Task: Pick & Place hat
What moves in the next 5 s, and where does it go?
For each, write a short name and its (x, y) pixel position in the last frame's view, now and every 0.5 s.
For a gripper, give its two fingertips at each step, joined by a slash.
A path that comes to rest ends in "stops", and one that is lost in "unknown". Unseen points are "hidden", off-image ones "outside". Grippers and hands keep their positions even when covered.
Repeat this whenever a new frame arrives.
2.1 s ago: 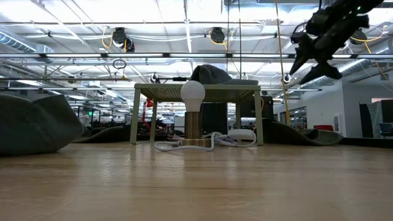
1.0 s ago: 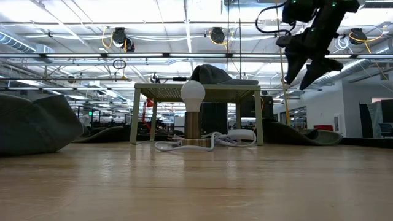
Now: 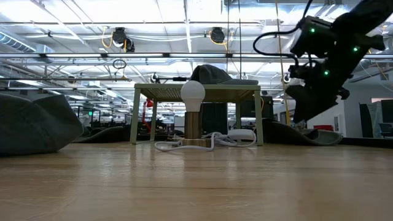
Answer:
dark green baseball cap: (295, 133) (295, 133) (295, 133) (295, 133) (295, 133) (295, 133) (291, 132) (288, 120) (290, 98) (296, 75) (290, 50)
robot's right gripper: (295, 123)/(305, 121) (297, 127)/(306, 123) (296, 130)/(304, 125) (293, 130)/(300, 125) (288, 136)/(295, 129) (290, 139)/(295, 135) (293, 134)/(293, 134) (291, 116)/(291, 116) (296, 90)/(297, 90) (298, 69)/(299, 69) (303, 56)/(304, 55)

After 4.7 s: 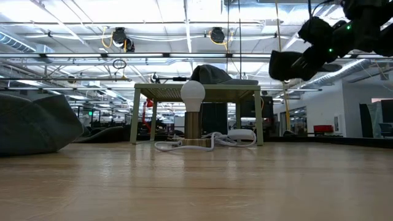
dark green baseball cap: (298, 66) (284, 40) (270, 14) hidden hidden hidden hidden hidden hidden hidden hidden
robot's right gripper: (303, 60)/(304, 60) (299, 49)/(299, 49) (279, 9)/(279, 9) outside outside outside outside outside outside outside outside

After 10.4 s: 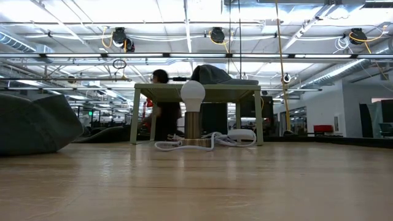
dark green baseball cap: hidden hidden hidden (200, 3) (184, 5) (185, 1) hidden hidden hidden hidden hidden

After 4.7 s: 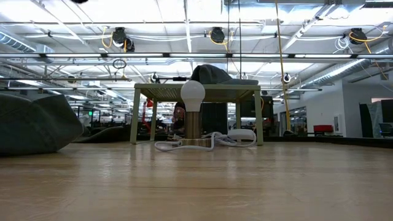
dark green baseball cap: hidden hidden hidden hidden hidden (178, 1) (175, 14) (168, 53) (166, 67) (169, 71) (172, 73)
robot's left gripper: outside outside outside outside outside outside (140, 13)/(140, 13) (135, 47)/(135, 47) (133, 60)/(133, 60) (145, 59)/(145, 58) (145, 68)/(145, 68)

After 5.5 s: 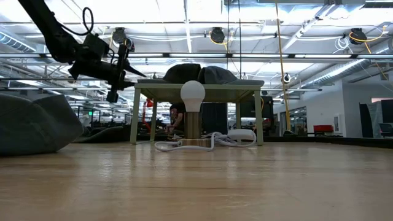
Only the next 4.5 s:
robot's left gripper: (145, 85)/(147, 77) (142, 90)/(146, 77) (135, 86)/(139, 75) (137, 70)/(141, 61) (150, 50)/(153, 41) (158, 44)/(160, 33) (163, 40)/(166, 27) (138, 32)/(147, 18) (80, 2)/outside outside

